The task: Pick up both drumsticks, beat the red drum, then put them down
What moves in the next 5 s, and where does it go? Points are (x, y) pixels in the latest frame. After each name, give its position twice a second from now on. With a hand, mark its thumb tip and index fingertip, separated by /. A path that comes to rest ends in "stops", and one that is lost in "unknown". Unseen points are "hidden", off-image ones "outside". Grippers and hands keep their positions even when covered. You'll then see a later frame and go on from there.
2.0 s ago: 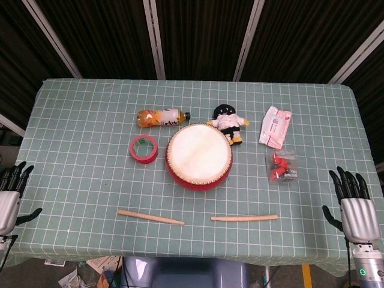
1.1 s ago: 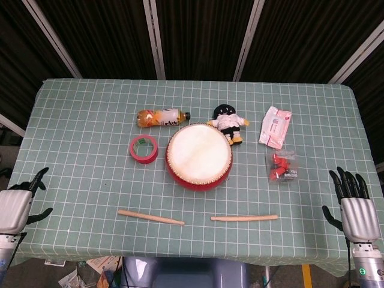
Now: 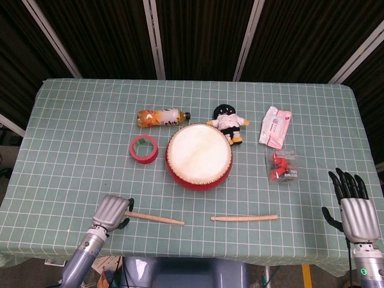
wooden drumstick: (151, 217) (151, 217) (152, 218) (148, 208) (111, 190) (104, 187) stops
wooden drumstick: (244, 218) (244, 218) (244, 218) (244, 218) (244, 218) (244, 218) (244, 218) (244, 218) (244, 218) (244, 219) (262, 203)
left robot hand: (128, 219)/(131, 210) (128, 218)/(130, 211) (132, 217)/(133, 212) (125, 208)/(125, 202) (88, 195)/(88, 188) (82, 193)/(81, 186) stops
right robot hand: (323, 208)/(329, 172) (323, 208)/(329, 172) (323, 208)/(330, 172) (323, 209)/(328, 173) (307, 214)/(305, 200) (277, 221)/(275, 212) (271, 220)/(270, 212) (268, 221)/(267, 213) (266, 222)/(265, 215) (265, 223)/(264, 216) (283, 213)/(285, 206)

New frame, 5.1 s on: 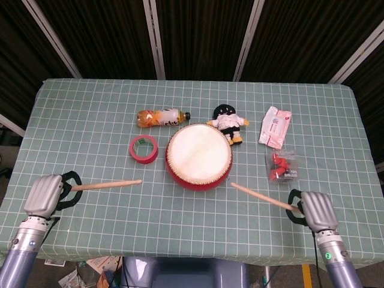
wooden drumstick: (103, 185) (104, 171) (104, 164) (102, 161) (100, 162) (104, 157) (127, 141) (161, 130) (168, 139) (161, 140) (140, 140)
wooden drumstick: (267, 199) (283, 176) (256, 166) (240, 145) (244, 151) (260, 149) (272, 148) (280, 148) (285, 146) (285, 148) (279, 149)
left robot hand: (80, 191)/(80, 184) (80, 176)/(80, 169) (81, 170)/(80, 164) (80, 168)/(78, 162) (78, 169)/(77, 163) (82, 164)/(81, 157) (103, 146)/(102, 139) (135, 132)/(135, 126) (146, 140)/(146, 134) (140, 142)/(141, 135) (117, 145)/(117, 138)
right robot hand: (287, 210)/(290, 203) (302, 191)/(305, 185) (276, 178)/(279, 172) (262, 158)/(265, 151) (267, 158)/(268, 151) (284, 156)/(285, 149) (295, 160)/(298, 153) (301, 162)/(305, 155) (305, 160)/(309, 154) (305, 161)/(309, 155) (299, 163)/(303, 156)

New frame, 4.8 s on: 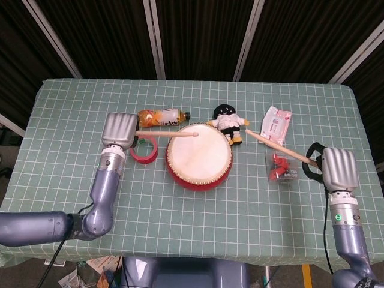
wooden drumstick: (160, 133) (110, 150) (91, 152) (91, 152) (95, 154) (134, 146) (171, 134) (158, 143) (147, 152) (137, 176) (136, 188)
wooden drumstick: (284, 149) (271, 149) (254, 134) (240, 166) (253, 159) (282, 147) (285, 145) (288, 145) (285, 153) (284, 183) (276, 205)
left robot hand: (136, 137)/(137, 130) (89, 157)/(87, 151) (72, 160)/(70, 154) (73, 160)/(71, 154) (76, 161)/(74, 154) (111, 149)/(110, 143) (146, 135)/(146, 128) (138, 146)/(138, 140) (127, 155)/(128, 149) (117, 179)/(118, 172) (116, 191)/(117, 185)
right robot hand: (304, 163)/(308, 157) (292, 163)/(295, 156) (277, 148)/(280, 142) (262, 171)/(262, 164) (277, 161)/(278, 154) (303, 160)/(307, 154) (306, 158)/(310, 152) (307, 158)/(312, 152) (306, 166)/(309, 160) (306, 193)/(308, 188) (297, 213)/(299, 206)

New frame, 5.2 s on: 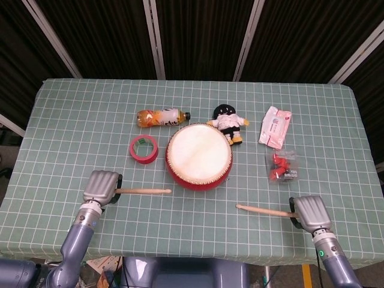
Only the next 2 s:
wooden drumstick: (139, 191) (146, 191) (146, 200) stops
wooden drumstick: (271, 212) (271, 212) (268, 199) (266, 188) (266, 188)
left robot hand: (118, 194)/(119, 188) (126, 196)/(128, 184) (115, 200)/(119, 171) (90, 199)/(87, 162) (62, 203)/(53, 159)
right robot hand: (292, 218)/(293, 211) (294, 218)/(293, 211) (297, 214)/(292, 198) (304, 208)/(300, 181) (310, 203)/(310, 168)

